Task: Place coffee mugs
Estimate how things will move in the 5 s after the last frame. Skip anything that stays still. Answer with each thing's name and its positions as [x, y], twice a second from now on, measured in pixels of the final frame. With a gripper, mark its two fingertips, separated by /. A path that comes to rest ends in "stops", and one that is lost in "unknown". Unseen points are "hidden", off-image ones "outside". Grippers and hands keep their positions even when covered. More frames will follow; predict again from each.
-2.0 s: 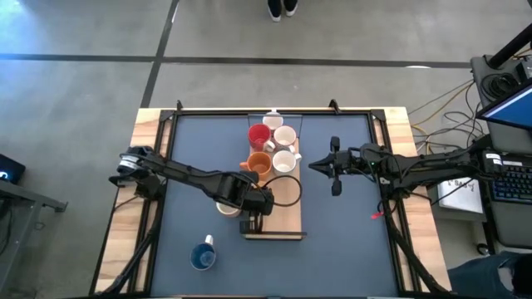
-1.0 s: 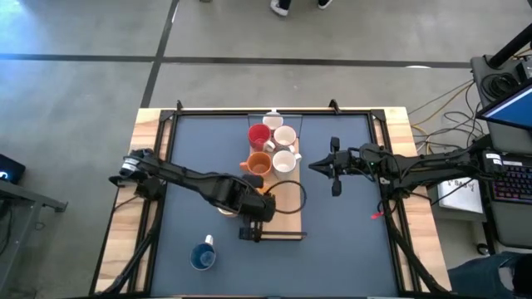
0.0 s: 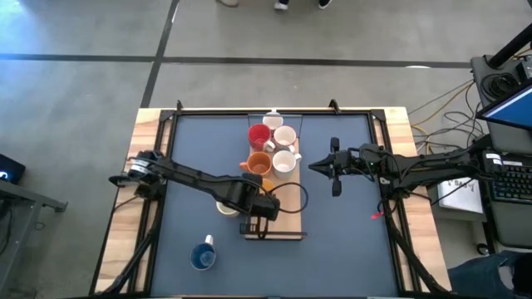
cream mug: [229, 204] [229, 204] [229, 204] [229, 204] [229, 204] [229, 204] [229, 204] [229, 205] [229, 206] [231, 211] [237, 216]
robot's left gripper: [257, 205]/[257, 205] [250, 204]/[250, 204] [238, 203]/[238, 203] [230, 205]/[230, 205] [230, 210]/[230, 217] [230, 211]/[230, 219] [230, 214]/[230, 218] [230, 216]/[230, 217] [227, 220]/[227, 220] [227, 223]/[227, 223] [233, 227]/[233, 227]

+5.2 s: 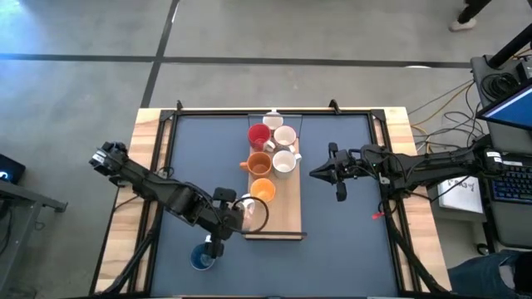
cream mug: [239, 217] [240, 213] [262, 203] [280, 196] [283, 197] [287, 200] stops
robot's left gripper: [236, 229]/[236, 229] [236, 229]/[236, 230] [256, 211]/[256, 211] [274, 206]/[274, 207] [280, 206]/[280, 207] [285, 212]/[285, 213] [284, 214]/[284, 214] stops
robot's right gripper: [309, 174]/[309, 174] [309, 174]/[309, 174] [310, 177]/[310, 177] [314, 184]/[314, 184] [325, 182]/[325, 182] stops

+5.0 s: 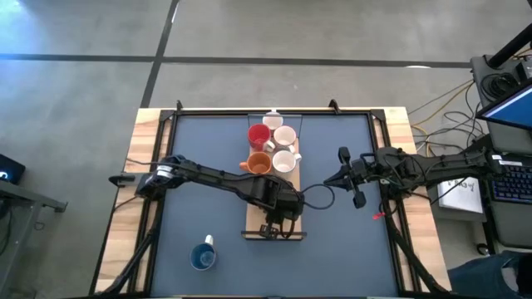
robot's left gripper: [283, 214]/[283, 217] [285, 213]/[283, 218] [288, 207]/[285, 214] [284, 205]/[281, 211] [268, 205]/[266, 210] [256, 197]/[256, 203] stops
robot's right gripper: [324, 184]/[324, 184] [324, 184]/[324, 184] [324, 184]/[324, 184] [317, 182]/[317, 182] [296, 187]/[296, 187] [280, 200]/[280, 200] [279, 196]/[279, 196] [278, 193]/[278, 193] [277, 190]/[277, 190] [282, 189]/[282, 188] [282, 191]/[283, 184]

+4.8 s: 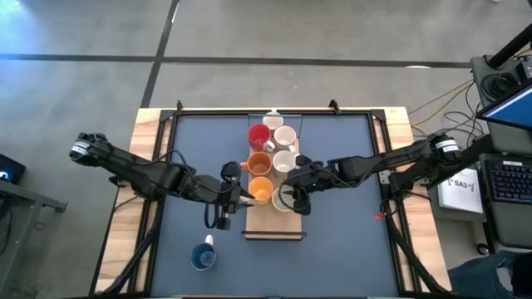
robot's left gripper: [255, 198]/[254, 204] [255, 198]/[254, 204] [255, 198]/[254, 204] [255, 198]/[254, 204] [253, 199]/[253, 204] [222, 224]/[223, 229] [210, 243]/[211, 248] [204, 243]/[205, 248] [207, 246]/[208, 250] [203, 238]/[204, 247] [206, 242]/[206, 245]
robot's right gripper: [283, 192]/[283, 185] [283, 188]/[283, 187] [284, 183]/[284, 182] [284, 181]/[284, 180] [286, 181]/[286, 176] [299, 194]/[299, 189] [304, 200]/[303, 196] stops

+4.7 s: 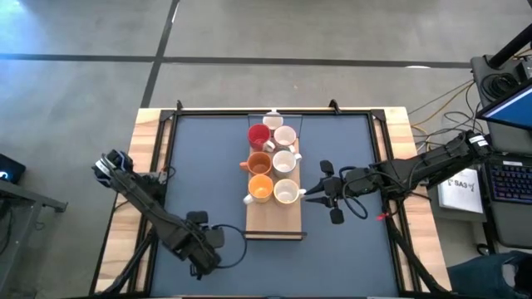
white mug with blue interior: hidden hidden [216, 220] [221, 219] [229, 217] [236, 216] [241, 215] [243, 216] [246, 217] [248, 217] [250, 217]
robot's left gripper: [207, 241]/[208, 250] [206, 245]/[206, 246] [204, 230]/[204, 230] [213, 191]/[213, 191] [226, 202]/[226, 202] [232, 207]/[232, 207] [235, 209]/[235, 209] [237, 210]/[237, 211] [242, 210]/[242, 210] [245, 209]/[246, 211] [249, 207]/[250, 211]

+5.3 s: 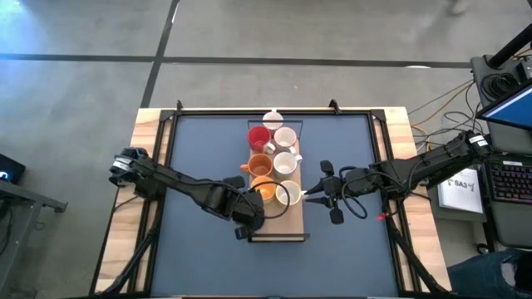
white mug with blue interior: [252, 218] [253, 218] [255, 218] [254, 218] [254, 218] [255, 218] [259, 218] [263, 218] stops
robot's left gripper: [249, 206]/[250, 211] [250, 208]/[250, 209] [254, 209]/[254, 210] [253, 204]/[255, 211] [236, 202]/[236, 207] [237, 226]/[237, 226] [246, 226]/[246, 226] [251, 228]/[251, 228] [247, 223]/[247, 223] [249, 194]/[249, 194] [261, 136]/[261, 136]
robot's right gripper: [305, 201]/[304, 196] [305, 201]/[304, 196] [305, 201]/[304, 196] [305, 201]/[304, 196] [305, 201]/[304, 196] [305, 200]/[304, 196] [304, 200]/[304, 195] [304, 200]/[304, 195] [304, 197]/[303, 192] [301, 180]/[301, 176] [302, 163]/[302, 160]

